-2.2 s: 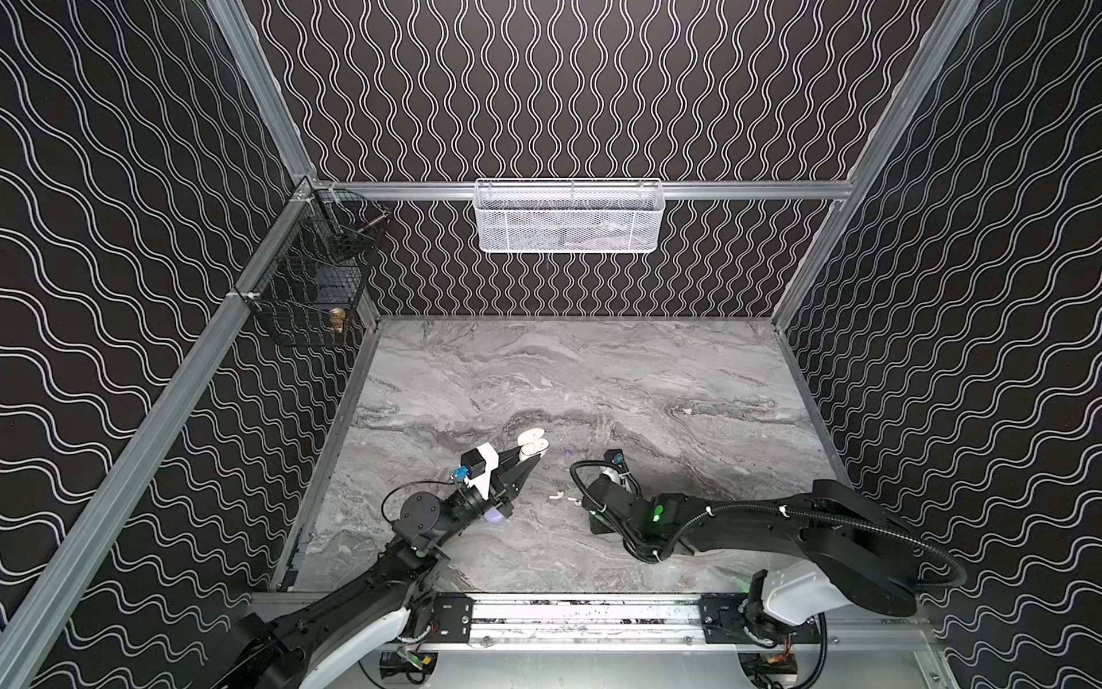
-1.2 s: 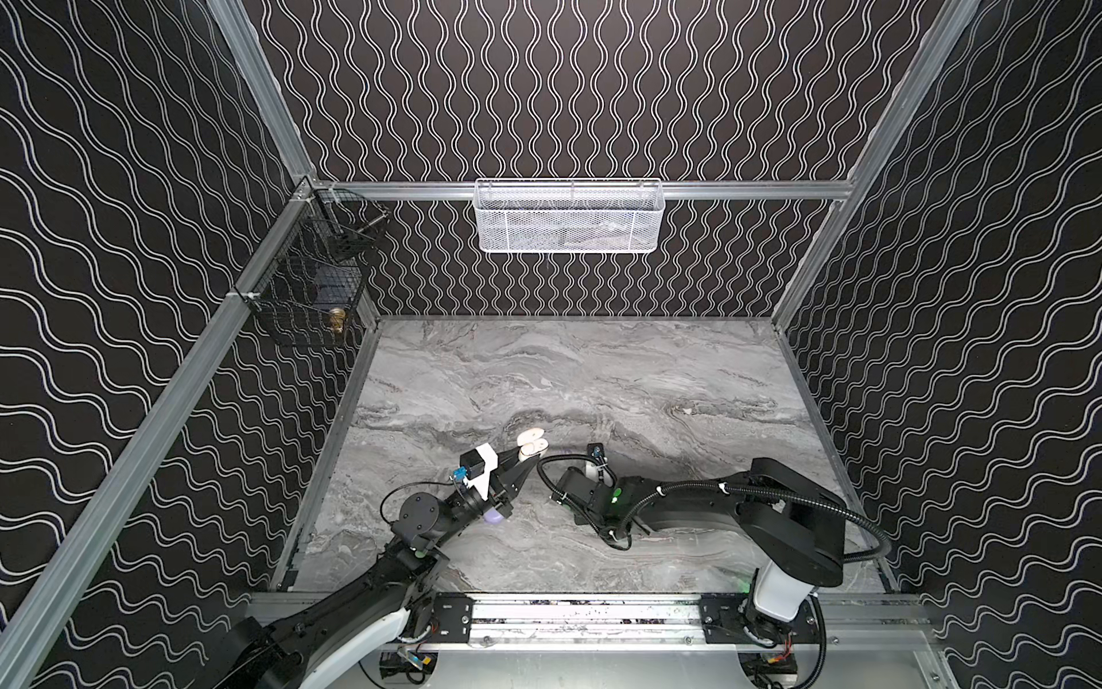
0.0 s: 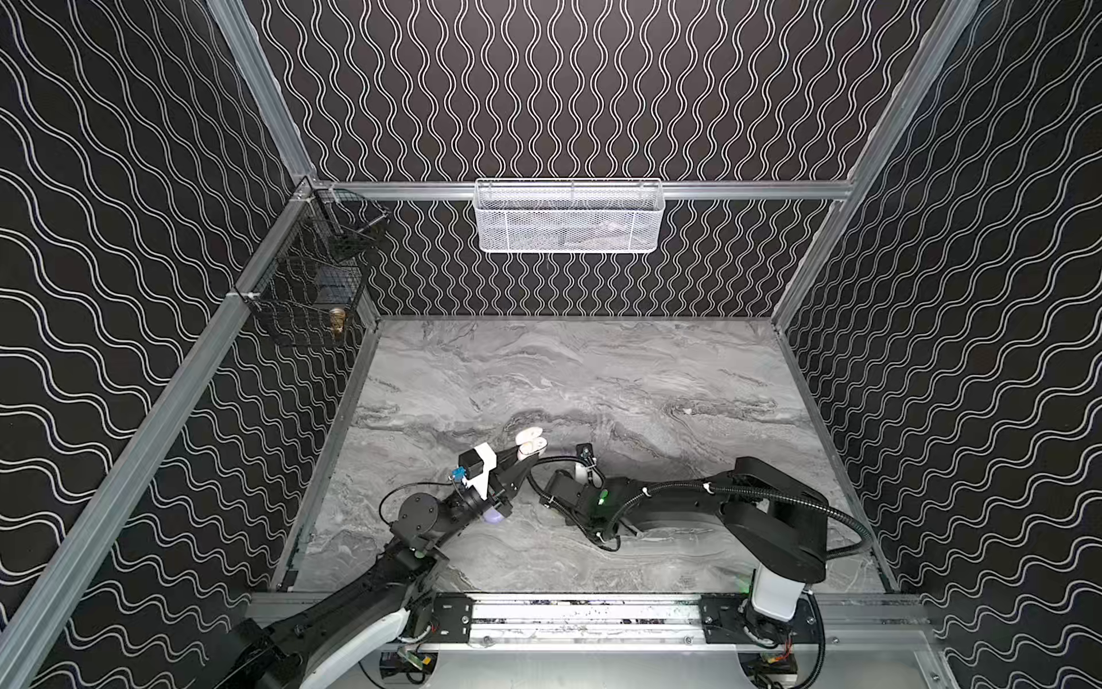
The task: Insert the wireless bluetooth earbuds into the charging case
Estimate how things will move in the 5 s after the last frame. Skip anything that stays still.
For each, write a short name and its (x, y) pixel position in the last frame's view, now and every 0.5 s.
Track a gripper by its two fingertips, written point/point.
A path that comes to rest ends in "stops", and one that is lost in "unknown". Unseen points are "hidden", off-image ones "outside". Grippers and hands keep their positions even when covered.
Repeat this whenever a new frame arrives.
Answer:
cream charging case: (530, 441) (538, 449) (546, 457) (549, 461) stops
cream earbud: hidden hidden (596, 427) (581, 440) (562, 458) (562, 463) stops
robot's left gripper: (530, 447)/(536, 454) (533, 450)/(538, 457) (544, 460)/(548, 469) (549, 467)/(552, 477) stops
robot's right gripper: (580, 496)/(587, 495) (591, 485)/(598, 483) (602, 430)/(610, 427) (568, 442)/(575, 436) (558, 465)/(564, 458) (562, 465)/(569, 458) (553, 462)/(559, 455) (554, 461)/(561, 454) (557, 469)/(563, 463) (557, 471)/(562, 465) (548, 482)/(568, 455)

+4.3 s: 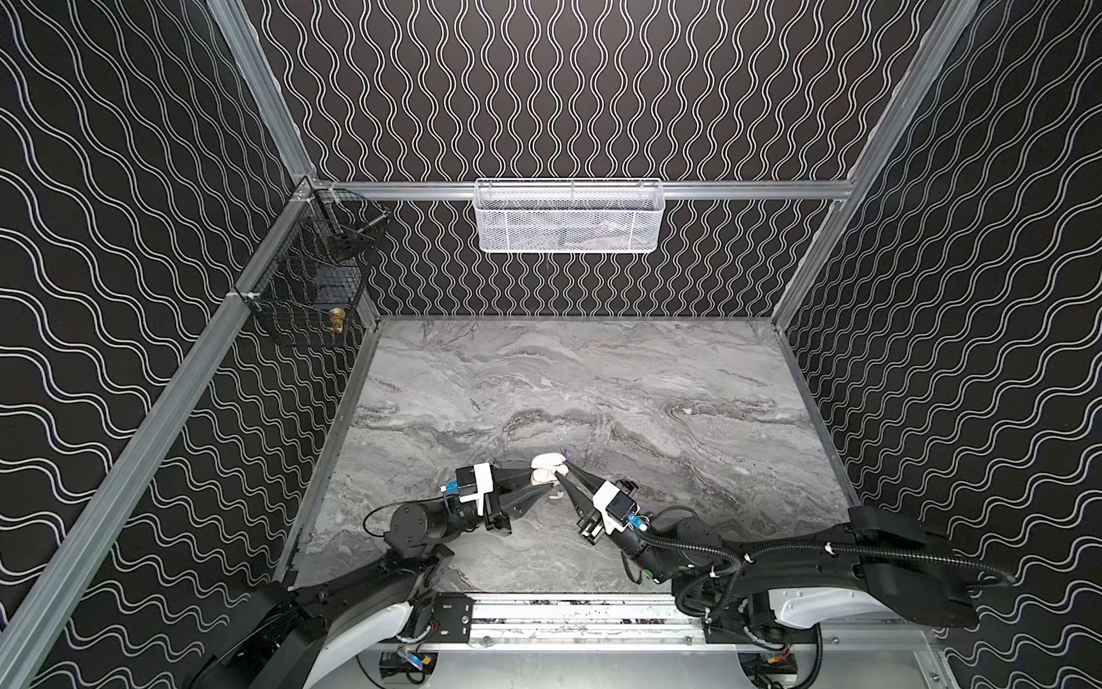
cream charging case: (548, 467) (547, 466) (546, 465) (549, 467) (552, 468) (553, 466) (553, 460) (548, 451) (523, 424) stops
robot's left gripper: (546, 472)/(549, 482) (544, 469)/(547, 479) (545, 469)/(548, 479) (548, 473)/(551, 483) (550, 474)/(552, 484) (552, 473)/(554, 483) (553, 473)/(556, 483) (546, 432)/(551, 438) (518, 422)/(524, 422) (518, 433)/(523, 432) (513, 430)/(526, 427)
robot's right gripper: (558, 472)/(564, 465) (550, 478)/(565, 460) (562, 476)/(578, 455) (560, 478)/(566, 470) (566, 469)/(574, 460) (580, 418)/(590, 411) (562, 457)/(567, 444) (587, 431)/(600, 418) (581, 438)/(599, 431) (550, 466)/(574, 455) (514, 474)/(545, 459)

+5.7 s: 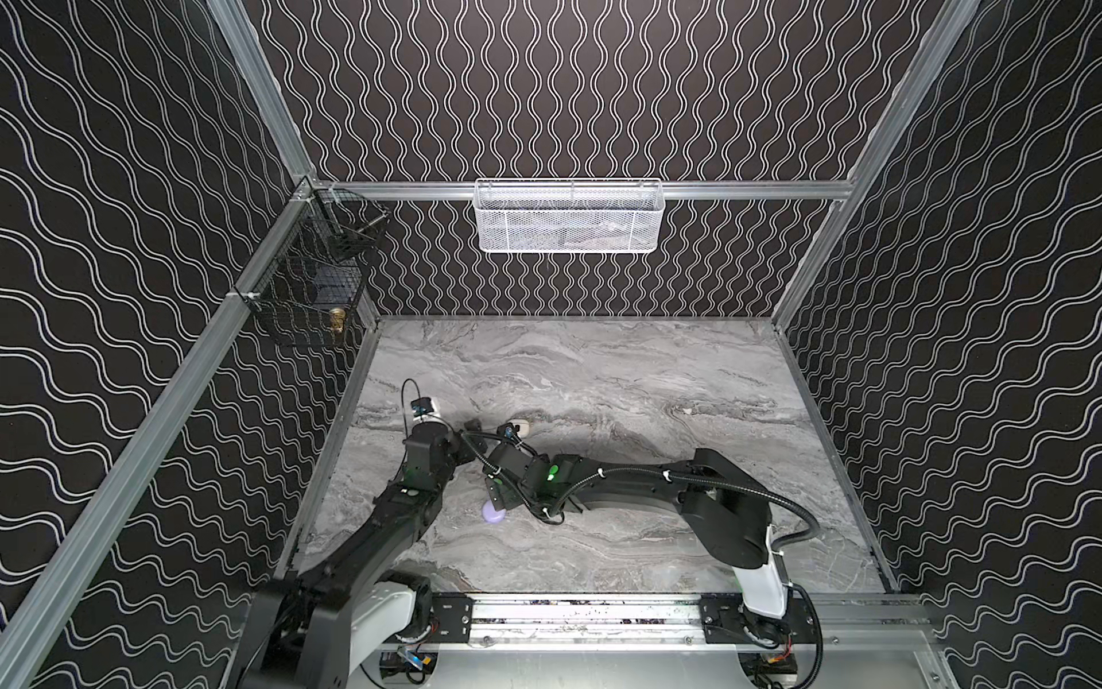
robot's left gripper: (441, 434)/(478, 421) (402, 456)/(438, 430) (404, 454)/(440, 428) (415, 448)/(452, 426) (417, 446)/(454, 424) (419, 444)/(456, 423) (424, 442)/(461, 423) (424, 441)/(462, 422) (425, 440)/(462, 422) (426, 439)/(463, 421) (445, 381)/(482, 373)
robot's right gripper: (493, 485)/(528, 467) (487, 489)/(516, 472) (511, 481)/(535, 471) (508, 483)/(538, 472) (499, 500)/(528, 489) (512, 483)/(543, 461) (508, 502)/(527, 472) (514, 500)/(527, 479) (509, 496)/(521, 478) (517, 494)/(528, 478) (533, 432)/(548, 415)

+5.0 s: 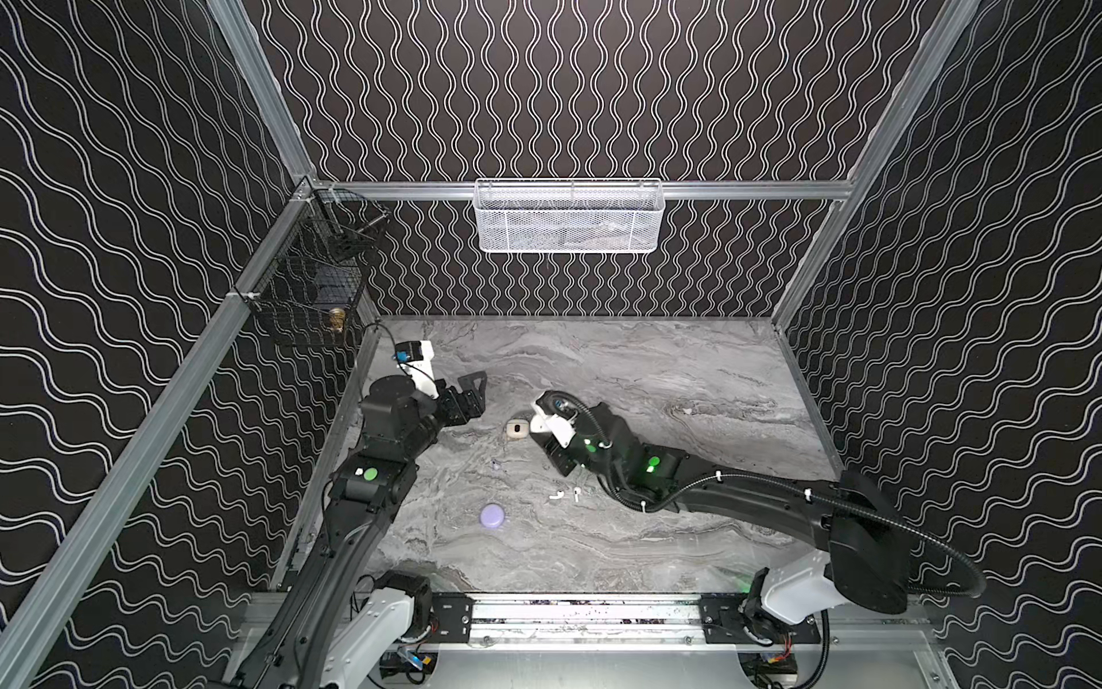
round white charging case: (541, 422) (572, 408) (560, 407) (535, 417) (535, 417) (535, 417) (535, 417) (535, 418) (534, 419) (536, 427) (539, 435)
robot's left gripper: (445, 381)/(482, 373) (474, 403)/(503, 406) (501, 401)/(517, 408) (534, 415)/(549, 424) (533, 407)/(545, 413) (533, 402)/(534, 402) (532, 415)/(536, 418) stops
robot's right gripper: (533, 432)/(548, 415) (560, 416)/(575, 395) (549, 416)/(562, 392) (525, 429)/(538, 404) (525, 414)/(540, 391) (521, 410)/(538, 387) (529, 440)/(550, 404) (527, 433)/(541, 407) (525, 430)/(538, 404) (521, 427)/(535, 402) (526, 434)/(543, 404)

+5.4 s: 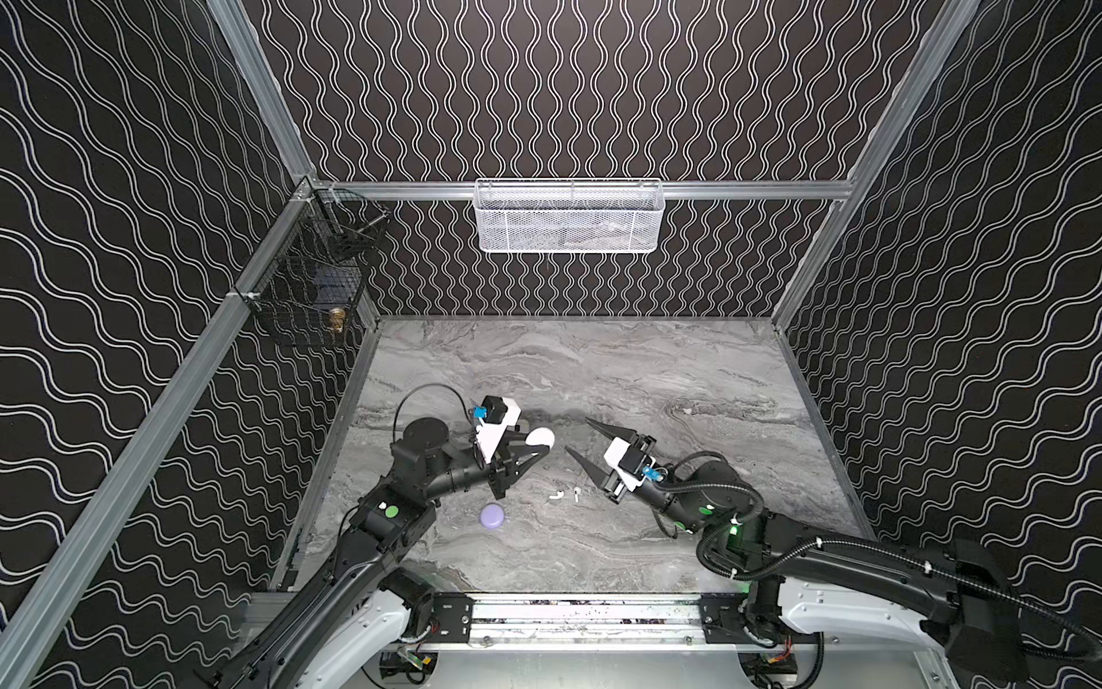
round white charging case: (541, 441) (548, 447) (550, 453) (542, 456) (535, 459) (526, 459) (516, 459) (510, 458) (510, 458) (510, 458) (522, 461)
white earbud: (556, 496) (556, 496) (556, 496) (556, 496) (556, 496) (550, 496) (540, 495) (530, 492) stops
robot's left gripper: (542, 441)/(546, 447) (552, 448)/(555, 455) (554, 448)/(558, 455) (557, 456)/(560, 464) (544, 460)/(548, 466) (525, 455)/(531, 461) (514, 461)/(520, 466) (513, 462)/(519, 467) (513, 463)/(519, 468) (514, 463)/(519, 468) (524, 467)/(529, 472)
robot's right gripper: (568, 445)/(584, 420) (564, 454)/(579, 429) (553, 445)/(567, 422) (575, 410)/(600, 389) (601, 437)/(624, 434) (573, 483)/(598, 480) (562, 489)/(586, 484) (570, 491)/(587, 487) (574, 491)/(586, 489) (576, 491)/(584, 489) (580, 470)/(586, 469)

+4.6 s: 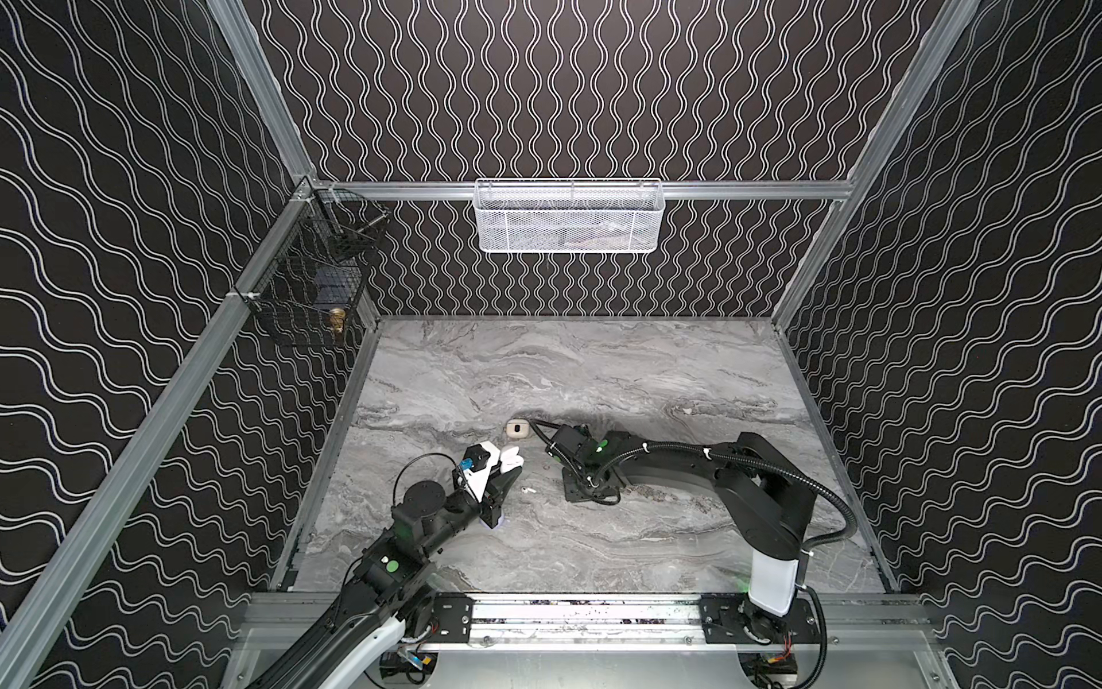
round white charging case: (510, 458) (525, 462) (529, 462) (532, 462) (528, 465) (527, 463) (525, 462) (522, 454) (517, 443) (495, 428) (477, 420)
robot's left gripper: (514, 463)/(519, 468) (528, 466)/(533, 472) (535, 456)/(540, 464) (537, 465)/(541, 474) (535, 467)/(539, 477) (533, 465)/(537, 475) (532, 463)/(536, 472) (530, 462)/(534, 471) (519, 445)/(525, 451) (477, 424)/(483, 426) (480, 424)/(486, 427)
robot's right gripper: (577, 490)/(583, 489) (580, 461)/(586, 460) (579, 428)/(585, 427) (552, 451)/(558, 448) (538, 455)/(544, 452) (533, 456)/(540, 453) (531, 459)/(537, 455) (532, 464)/(551, 453) (565, 448)/(586, 440) (530, 495)/(550, 483) (514, 501)/(533, 488)

